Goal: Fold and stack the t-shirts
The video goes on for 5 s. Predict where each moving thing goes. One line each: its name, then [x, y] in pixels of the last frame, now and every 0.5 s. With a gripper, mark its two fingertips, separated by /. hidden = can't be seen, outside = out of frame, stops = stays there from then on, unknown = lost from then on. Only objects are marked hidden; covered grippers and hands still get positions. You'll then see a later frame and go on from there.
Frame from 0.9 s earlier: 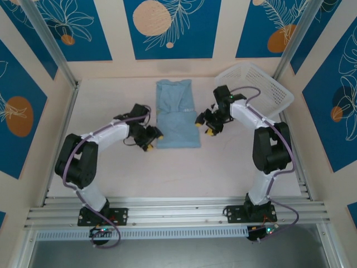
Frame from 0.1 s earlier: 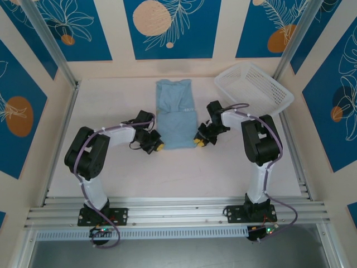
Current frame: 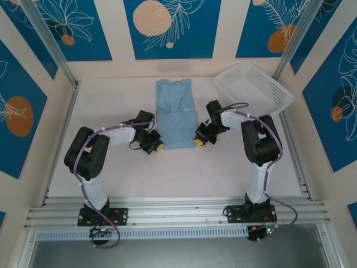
blue printed t-shirt: [177, 115] [181, 134] [181, 140] [180, 145] [178, 142] [178, 141] [178, 141] [171, 142] [168, 144] [162, 137] [109, 120]
robot's left gripper: [162, 147]/[162, 147] [161, 163]/[161, 163] [159, 163]/[159, 163] [157, 143]/[157, 143] [152, 129]/[159, 122] [160, 136]/[164, 132] [157, 149]/[165, 142] [171, 168]/[180, 153] [176, 167]/[183, 154] [172, 154]/[173, 151] [125, 133]/[125, 129]
robot's right gripper: [196, 143]/[196, 143] [199, 164]/[199, 164] [206, 168]/[206, 168] [202, 139]/[202, 139] [190, 113]/[196, 120] [198, 129]/[202, 131] [193, 133]/[202, 137] [185, 137]/[190, 141] [196, 129]/[204, 136] [199, 126]/[206, 133] [200, 126]/[207, 134]

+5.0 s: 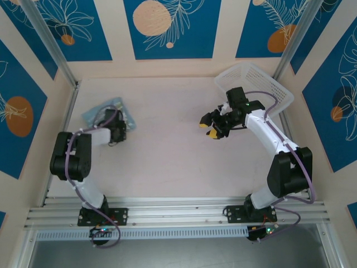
blue printed t-shirt: [109, 120] [100, 107] [104, 103] [107, 99] [107, 99] [106, 99] [103, 99] [100, 99] stops
robot's left gripper: [124, 133]/[125, 129] [114, 123]/[118, 119] [116, 111]/[119, 109] [110, 126]/[118, 121] [106, 112]/[109, 104] [108, 114]/[110, 107] [92, 111]/[97, 104] [99, 103]/[113, 88] [91, 135]/[112, 126] [97, 142]/[117, 141] [99, 136]/[119, 134]
robot's right gripper: [200, 126]/[207, 134] [198, 126]/[205, 133] [192, 129]/[200, 136] [191, 130]/[198, 137] [191, 127]/[198, 133] [196, 125]/[202, 132] [193, 126]/[200, 133] [197, 103]/[210, 116] [235, 116]/[255, 124] [233, 136]/[252, 139] [229, 125]/[247, 127]

